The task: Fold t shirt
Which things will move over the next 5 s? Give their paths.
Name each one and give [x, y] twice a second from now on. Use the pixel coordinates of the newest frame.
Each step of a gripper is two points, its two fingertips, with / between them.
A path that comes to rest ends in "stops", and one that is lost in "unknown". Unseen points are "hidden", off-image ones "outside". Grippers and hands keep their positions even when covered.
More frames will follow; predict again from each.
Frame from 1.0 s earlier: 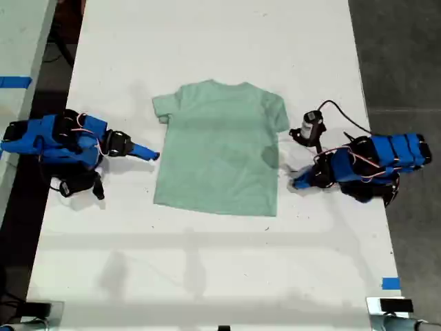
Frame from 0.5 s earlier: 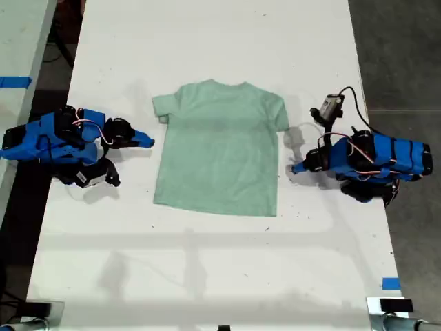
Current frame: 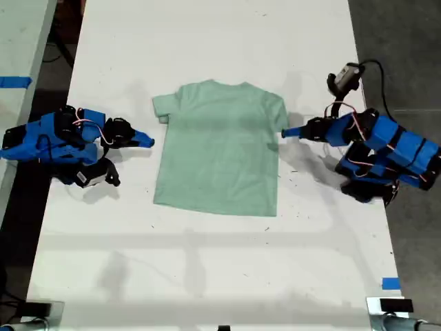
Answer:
robot's left gripper: [153, 146]/[153, 146] [153, 146]/[153, 146] [153, 146]/[153, 146] [153, 146]/[153, 146] [153, 146]/[153, 146] [153, 146]/[153, 146] [154, 153]/[158, 150] [152, 165]/[156, 163] [152, 165]/[156, 163] [153, 150]/[153, 150] [153, 145]/[153, 145]
robot's right gripper: [299, 135]/[288, 132] [293, 104]/[278, 100] [292, 92]/[291, 91] [242, 107]/[234, 108] [265, 91]/[251, 90] [298, 174]/[297, 175] [295, 169]/[294, 169] stops

